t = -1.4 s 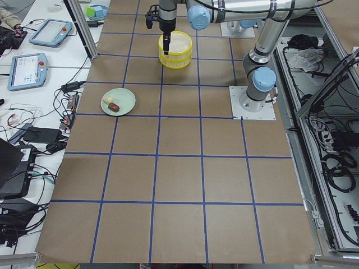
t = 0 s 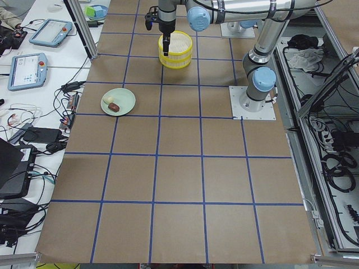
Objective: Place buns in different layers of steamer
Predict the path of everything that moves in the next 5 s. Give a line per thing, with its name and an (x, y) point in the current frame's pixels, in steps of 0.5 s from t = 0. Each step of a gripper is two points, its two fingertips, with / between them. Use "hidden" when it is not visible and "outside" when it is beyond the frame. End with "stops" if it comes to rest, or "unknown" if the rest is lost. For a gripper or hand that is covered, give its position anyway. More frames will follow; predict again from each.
white bun: (108, 100) (108, 100) (108, 100) (108, 100) (108, 100) (108, 100) (108, 100) (108, 98) (108, 95) (107, 93) (111, 88)
robot's left gripper: (166, 56)/(167, 45) (151, 65)/(155, 53) (132, 75)/(140, 66) (117, 88)/(127, 80) (109, 92)/(120, 85) (107, 94)/(118, 88) (107, 98)/(118, 92) (107, 100)/(118, 94) (110, 99)/(114, 97) (109, 94)/(110, 94) (112, 87)/(112, 86)
robot's right gripper: outside outside outside outside outside outside outside outside outside outside (177, 5)/outside

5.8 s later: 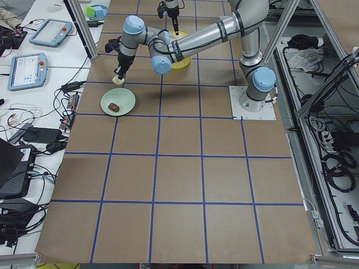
white bun: (118, 80) (128, 77) (137, 75) (147, 68) (158, 57) (168, 47) (173, 48) (178, 49) (182, 50) hidden hidden
yellow steamer layer: (176, 45) (176, 43) (176, 42) hidden hidden hidden hidden hidden (185, 1) (181, 12) (177, 24)
robot's left gripper: (121, 79)/(121, 78) (129, 77)/(130, 76) (140, 76)/(141, 75) (146, 66)/(146, 65) (158, 52)/(158, 52) (170, 45)/(170, 44) (175, 43)/(175, 42) (176, 46)/(176, 40) (170, 53)/(168, 42) (158, 65)/(158, 54) (146, 82)/(149, 70)
robot's right gripper: (178, 36)/(177, 29) (178, 38)/(177, 33) (177, 34)/(177, 34) (179, 14)/(179, 13) outside outside outside outside outside outside (179, 11)/(180, 11)

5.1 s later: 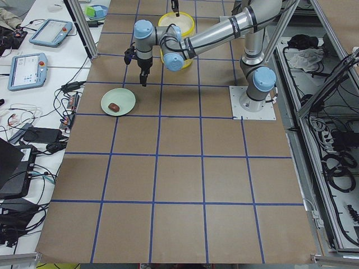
brown bun: (114, 107) (114, 107) (114, 107) (114, 107) (114, 107) (114, 105) (113, 103) (117, 94) (128, 76) (139, 57) (151, 43)
yellow steamer layer: (176, 26) (176, 33) (177, 40) (177, 44) stops
robot's left gripper: (145, 85)/(148, 74) (133, 96)/(138, 85) (120, 102)/(128, 92) (111, 106)/(120, 97) (110, 111)/(119, 102) (112, 111)/(119, 104) (113, 108)/(115, 106) (115, 100)/(116, 99) (122, 82)/(123, 81) (138, 64)/(138, 62) (154, 44)/(154, 43)
robot's right gripper: (179, 16)/(179, 15) (177, 29)/(177, 28) (177, 33)/(177, 32) (177, 35)/(177, 34) (178, 35)/(178, 35) (178, 35)/(178, 35) (178, 36)/(178, 35) (176, 33)/(175, 26) (176, 7)/outside outside outside

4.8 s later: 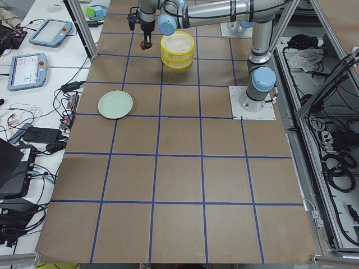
brown bun: (146, 45) (161, 39) (172, 36) (176, 38) (180, 42) stops
robot's left gripper: (148, 49)/(148, 47) (165, 41)/(165, 40) (175, 39)/(175, 38) (178, 42)/(176, 37) (178, 43)/(174, 33) (172, 43)/(169, 33) (162, 47)/(162, 36) (160, 49)/(162, 39) (163, 45)/(165, 34) (167, 43)/(168, 32) (169, 44)/(170, 32)

